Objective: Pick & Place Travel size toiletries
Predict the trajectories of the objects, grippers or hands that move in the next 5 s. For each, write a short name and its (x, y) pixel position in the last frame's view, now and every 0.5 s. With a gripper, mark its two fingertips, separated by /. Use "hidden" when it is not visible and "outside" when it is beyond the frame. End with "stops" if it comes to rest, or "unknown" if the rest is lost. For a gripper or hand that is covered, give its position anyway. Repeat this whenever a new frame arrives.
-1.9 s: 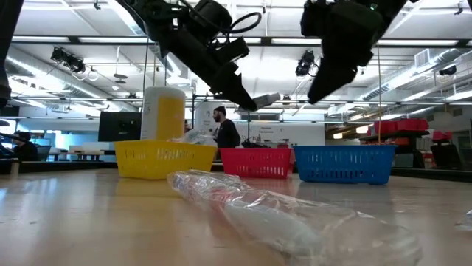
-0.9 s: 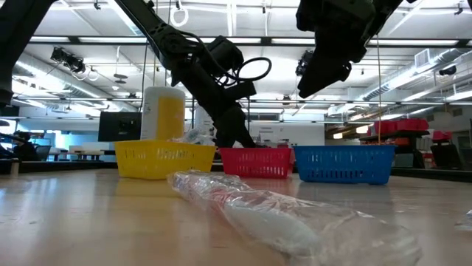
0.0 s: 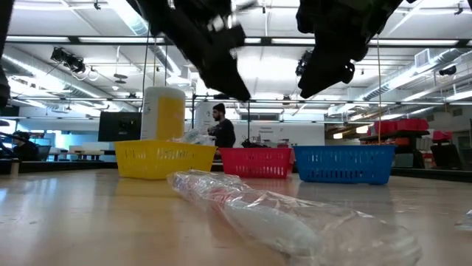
small flat pale packet: (206, 175) (206, 175) (206, 175) (206, 175) (206, 175) (206, 175) (208, 175) (285, 103) hidden hidden hidden
robot's left gripper: (248, 104)/(252, 102) (222, 38)/(221, 28) (208, 71)/(207, 63) (200, 61)/(197, 55) (203, 55)/(200, 48) (202, 56)/(199, 51) (202, 57)/(199, 50) (201, 58)/(198, 52) (201, 58)/(198, 51) (202, 56)/(200, 48) (202, 56)/(200, 48)
robot's right gripper: (301, 88)/(303, 96) (282, 76)/(283, 88) (277, 84)/(276, 99) (227, 120)/(232, 129) (210, 172)/(217, 172) (215, 189)/(220, 187) (218, 186)/(219, 186) (277, 120)/(275, 124) outside outside outside

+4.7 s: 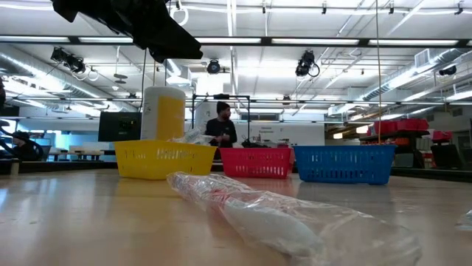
toothbrush in clear wrapper: (280, 219) (280, 219) (280, 219) (280, 219) (280, 219) (294, 219) (275, 164) (238, 98) (214, 101) (198, 132) (197, 133)
robot's left gripper: (202, 56)/(200, 48) (202, 56)/(200, 47) (198, 49)/(191, 34) (186, 73)/(162, 53) (225, 125)/(178, 118) (247, 212)/(197, 227) (226, 207)/(220, 208) (233, 96)/(232, 95) (211, 108)/(213, 108) (199, 134)/(201, 133) (197, 139)/(199, 138)
robot's right gripper: outside outside outside (332, 2)/(325, 13) (322, 9)/(317, 20) (325, 28)/(322, 39) (334, 62)/(330, 72) (327, 54)/(324, 64) (327, 55)/(323, 65) (324, 57)/(320, 65) (313, 64)/(311, 72)

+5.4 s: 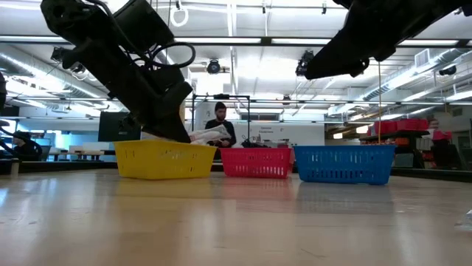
white toothpaste tube: hidden hidden hidden hidden hidden hidden (464, 187) (444, 189) (428, 190) (428, 190) (420, 184)
robot's left gripper: (186, 143)/(189, 143) (186, 145)/(193, 142) (189, 89)/(195, 85) (188, 90)/(193, 87) stops
robot's right gripper: (308, 69)/(305, 76) (331, 63)/(318, 82) (377, 94)/(354, 109) (437, 106)/(392, 111) outside/(442, 144) outside (459, 186)/(402, 180) (395, 160)/(352, 151) (402, 158)/(399, 159) (391, 161)/(408, 163) (411, 201)/(425, 200)

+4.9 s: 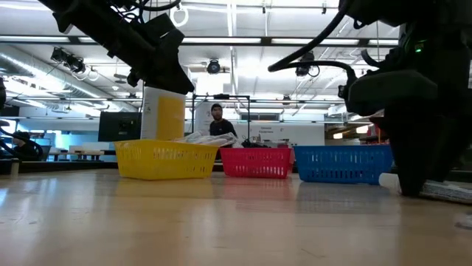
white toothpaste tube: (431, 190) (376, 162) (274, 98) (258, 115) hidden hidden hidden hidden hidden hidden hidden
robot's right gripper: (407, 198)/(424, 198) (375, 181)/(381, 182) (244, 74)/(249, 78) (251, 103)/(256, 104) (258, 135)/(263, 135) (254, 120)/(263, 122) (266, 54)/(269, 66) outside/(356, 33) outside outside outside

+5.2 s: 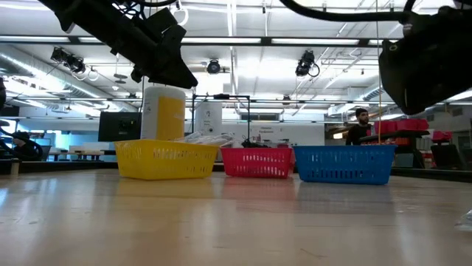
gray item in clear packaging: (469, 219) (456, 210) (454, 174) (451, 138) hidden hidden hidden hidden hidden hidden hidden
robot's left gripper: (192, 86)/(197, 84) (192, 86)/(197, 84) (192, 86)/(197, 84) (192, 86)/(197, 84) (191, 86)/(197, 84) (191, 86)/(197, 84) (191, 86)/(197, 84) (191, 86)/(197, 84) (187, 66)/(192, 62) (145, 43)/(148, 38) (132, 56)/(134, 51)
robot's right gripper: outside outside outside outside outside outside outside outside outside outside/(364, 5) (377, 21)/(364, 32)

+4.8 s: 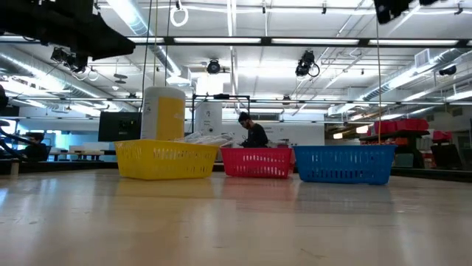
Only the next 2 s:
robot's left gripper: (135, 50)/(137, 46) (129, 69)/(132, 65) (124, 81)/(128, 77) (124, 81)/(127, 77) (124, 87)/(128, 84)
robot's right gripper: outside (372, 56)/(362, 64) (374, 68)/(367, 74) (365, 66)/(361, 72) (365, 75)/(361, 80)

